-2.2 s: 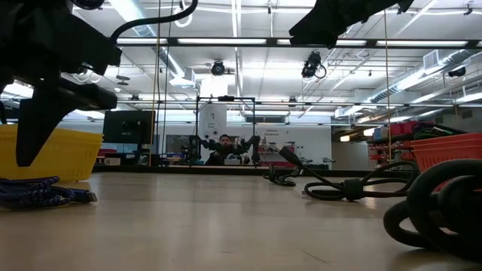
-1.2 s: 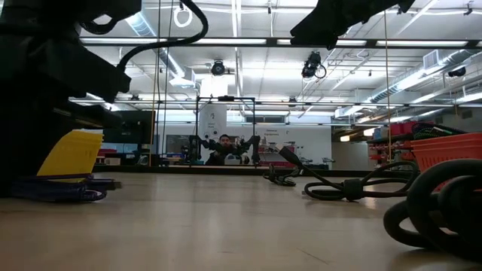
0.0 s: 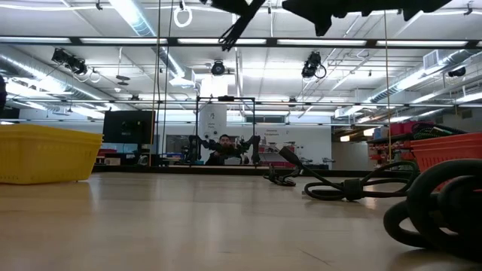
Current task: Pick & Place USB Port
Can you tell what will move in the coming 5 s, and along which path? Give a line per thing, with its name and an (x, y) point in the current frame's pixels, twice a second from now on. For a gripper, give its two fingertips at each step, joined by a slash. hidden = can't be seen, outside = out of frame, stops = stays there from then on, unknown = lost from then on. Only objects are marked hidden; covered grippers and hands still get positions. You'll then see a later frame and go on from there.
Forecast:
blue braided cable: (241, 20) (262, 19) (283, 18) (283, 20) (323, 36) (399, 64) (426, 82) (452, 101) (451, 112) (446, 123) (445, 127)
robot's left gripper: (253, 13)/(253, 13) outside outside (289, 12)/(291, 10) (259, 50)/(261, 51) (235, 42)/(236, 42) (227, 44)/(228, 44) stops
robot's right gripper: outside/(283, 4) outside/(283, 1) outside outside (315, 23)/(315, 24) (383, 63)/(383, 64) (436, 82)/(436, 83) (473, 122)/(473, 123) (467, 127)/(466, 130) (465, 116)/(461, 122) (399, 80)/(398, 88)

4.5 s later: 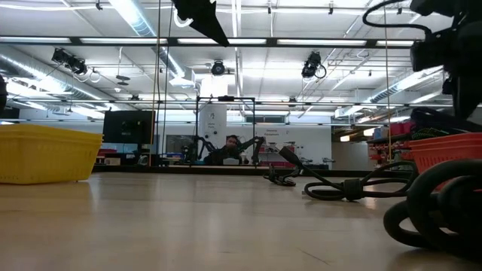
blue braided cable: (446, 123) (445, 127) (443, 131) stops
robot's left gripper: (227, 44)/(227, 45) (227, 44)/(228, 45) (227, 44)/(228, 45) (221, 49)/(221, 50) stops
robot's right gripper: (465, 116)/(461, 122) (399, 80)/(398, 88) (325, 96)/(327, 102) (296, 149)/(300, 152) (281, 155)/(284, 160) (278, 165)/(281, 170) (273, 166)/(278, 171) (271, 173)/(275, 178) (281, 174)/(285, 178) (285, 176)/(289, 180) (286, 183)/(289, 185)

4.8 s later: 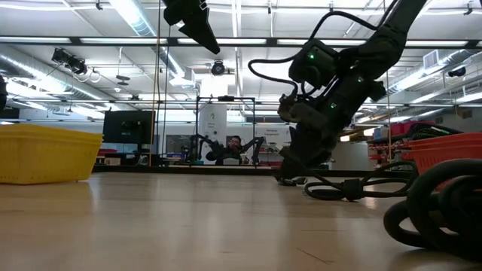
small black USB cable: (289, 178) (289, 177) (288, 177) (286, 176) (280, 178) (275, 169) (272, 121) (272, 45) (277, 18) (279, 13) (274, 16)
robot's left gripper: (218, 51)/(218, 52) (218, 51)/(218, 53) (218, 51)/(218, 52) (218, 51)/(218, 52) (218, 51)/(218, 52) (218, 51)/(218, 52) (217, 55)/(217, 56) (249, 27)/(249, 24) (262, 22)/(263, 14) (281, 5)/outside (283, 0)/outside
robot's right gripper: (285, 182)/(289, 185) (283, 178)/(283, 178) (302, 166)/(302, 168) (292, 163)/(296, 169) (292, 180)/(294, 183) (289, 180)/(289, 180) (284, 126)/(284, 126) (287, 55)/(287, 55) (291, 32)/(291, 32) (288, 23)/(288, 23) (285, 21)/(285, 21)

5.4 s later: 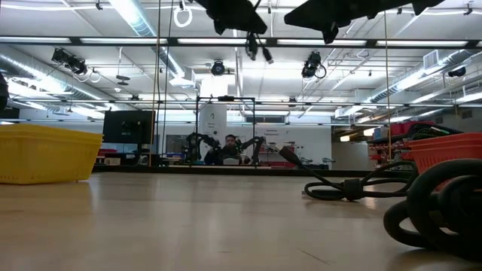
small black USB cable: (257, 34) (137, 72) (99, 87) (62, 102) (52, 120) (56, 133) stops
robot's left gripper: (265, 29)/(265, 28) (155, 68)/(155, 68) (89, 61)/(89, 61) (43, 117)/(42, 117) (39, 128)/(34, 134) (53, 117)/(47, 122) outside outside outside outside outside
robot's right gripper: (285, 20)/(285, 21) (294, 55)/(295, 58) (295, 57)/(296, 61) (295, 56)/(296, 60) (295, 55)/(295, 59) (295, 56)/(296, 60) (296, 58)/(297, 62) (296, 59)/(297, 63) (297, 60)/(298, 64) (295, 72)/(295, 75) (293, 68)/(294, 72)

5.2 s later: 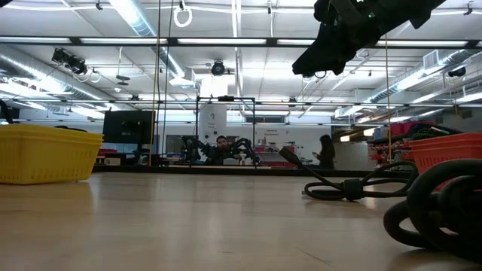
red coiled cable: hidden hidden (32, 71) (167, 32) (218, 23) (249, 22) (269, 19) (275, 13) (280, 13) (333, 26) (404, 63)
robot's left gripper: outside outside outside (185, 30)/(184, 30) (234, 19)/(235, 19) (262, 10)/(262, 10) (277, 8)/(277, 8) outside outside (262, 19)/(264, 16) (247, 35)/(249, 33)
robot's right gripper: (293, 68)/(294, 72) (293, 69)/(294, 72) (294, 69)/(294, 72) (289, 60)/(289, 64) (283, 35)/(282, 39) outside/(283, 7) outside outside outside (324, 2)/(324, 2) (392, 57)/(392, 57)

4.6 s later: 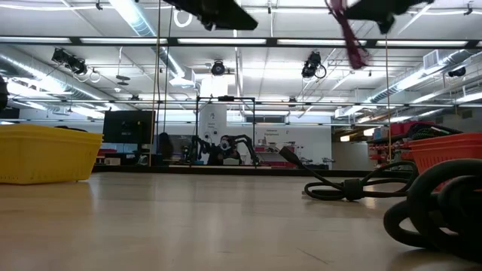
red coiled cable: (346, 29) (419, 72) (443, 97) (445, 123) (443, 128) stops
robot's left gripper: (255, 25)/(257, 23) (244, 42)/(245, 40) (238, 52)/(238, 51) stops
robot's right gripper: (341, 13)/(341, 13) (402, 66)/(402, 66) (434, 88)/(434, 88) (461, 133)/(461, 133) (460, 128)/(458, 132) (436, 92)/(434, 101) (398, 66)/(390, 81) (418, 128)/(408, 141) (422, 141)/(411, 156) (413, 149)/(405, 162) (414, 166)/(405, 178)

